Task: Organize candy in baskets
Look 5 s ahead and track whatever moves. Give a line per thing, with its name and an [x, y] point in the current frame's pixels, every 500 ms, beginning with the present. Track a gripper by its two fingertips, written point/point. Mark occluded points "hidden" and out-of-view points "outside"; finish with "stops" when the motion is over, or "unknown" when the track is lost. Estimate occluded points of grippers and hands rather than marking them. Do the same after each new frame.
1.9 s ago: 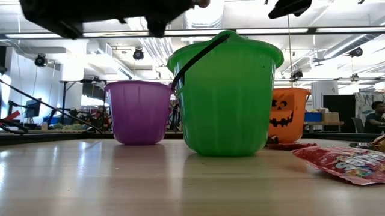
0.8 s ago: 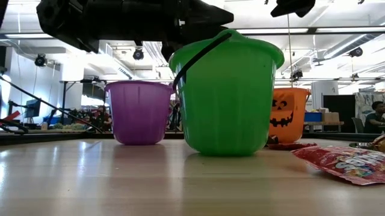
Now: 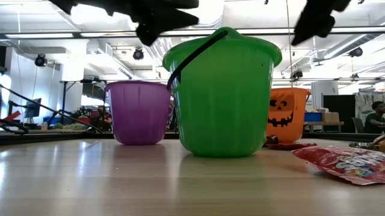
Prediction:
red Skittles packet: [291, 146] [291, 146] [291, 146] [291, 146] [291, 146] [291, 146] [291, 145] [290, 143] [289, 127] [293, 108] [309, 145]
robot's left gripper: [197, 19]/[198, 5] [162, 27]/[161, 13] [159, 18]/[158, 4] [161, 18]/[160, 3] [162, 18]/[161, 4] [163, 15]/[162, 1] [164, 13]/outside [165, 14]/outside [169, 19]/[169, 4] [172, 10]/outside [172, 10]/outside
robot's right gripper: [296, 34]/[294, 45] [315, 71]/[310, 77] [322, 117]/[314, 117] [307, 126]/[303, 124] [305, 126]/[301, 125] [308, 136]/[305, 133] [311, 153]/[308, 148] [311, 149]/[310, 149] [302, 117]/[302, 117] [298, 86]/[298, 86] [326, 111]/[325, 111]

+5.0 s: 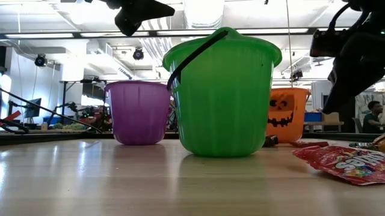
red Skittles packet: [309, 145] [309, 145] [309, 144] [306, 142] [300, 126] [286, 70] [270, 19] hidden hidden hidden [203, 0]
robot's left gripper: [172, 10]/outside [172, 10]/outside [172, 12]/outside [172, 13]/outside [173, 9]/outside [175, 2]/outside outside outside outside outside outside
robot's right gripper: [326, 111]/[325, 111] [320, 126]/[319, 122] [315, 147]/[317, 139] [317, 148]/[317, 147] [309, 122]/[309, 122] [304, 63]/[304, 63] [288, 2]/[288, 2] outside outside outside outside

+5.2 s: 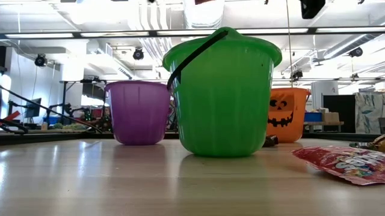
red Skittles packet: [203, 0] [159, 36] [150, 62] [152, 77] [152, 81] hidden hidden hidden hidden hidden hidden
robot's left gripper: outside [157, 36]/[157, 36] [148, 62]/[148, 62] [148, 80]/[148, 80] [147, 85]/[148, 85] [147, 83]/[148, 83] [161, 31]/[161, 30] outside outside outside outside
robot's right gripper: outside outside outside/[272, 1] outside/[272, 3] outside/[272, 3] outside/[272, 5] [297, 44]/[297, 64] [358, 71]/[356, 86] outside outside outside

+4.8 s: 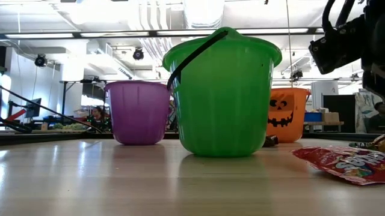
gold-wrapped candy: [376, 145] [374, 144] [353, 93] [332, 42] hidden hidden hidden [219, 4] [218, 11] stops
robot's right gripper: outside outside outside [334, 54]/[334, 59] outside outside outside [205, 1]/[205, 5] [206, 7]/[205, 11] stops

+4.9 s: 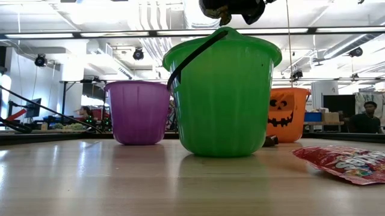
gold-wrapped candy: [218, 13] [218, 19] [208, 28] [208, 29] hidden hidden hidden hidden hidden hidden hidden
robot's left gripper: outside outside outside outside outside [103, 26]/[101, 22] outside outside outside outside [21, 13]/[14, 9]
robot's right gripper: [206, 7]/[206, 13] [206, 16]/[206, 20] [209, 37]/[210, 40] [210, 38]/[211, 42] [209, 34]/[212, 42] [227, 4]/[225, 18] [237, 2]/[233, 17] [244, 0]/[238, 15] [245, 1]/[238, 15] [252, 2]/[244, 16] outside

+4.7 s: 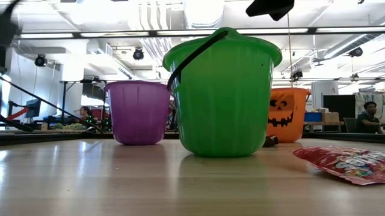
brown candy bar: hidden hidden hidden hidden hidden hidden hidden hidden hidden [219, 12] [254, 41]
robot's left gripper: outside outside outside outside outside outside outside outside outside [151, 0]/outside [128, 21]/[124, 19]
robot's right gripper: outside/[249, 14] outside outside outside outside outside outside outside outside outside [252, 30]/[253, 31]

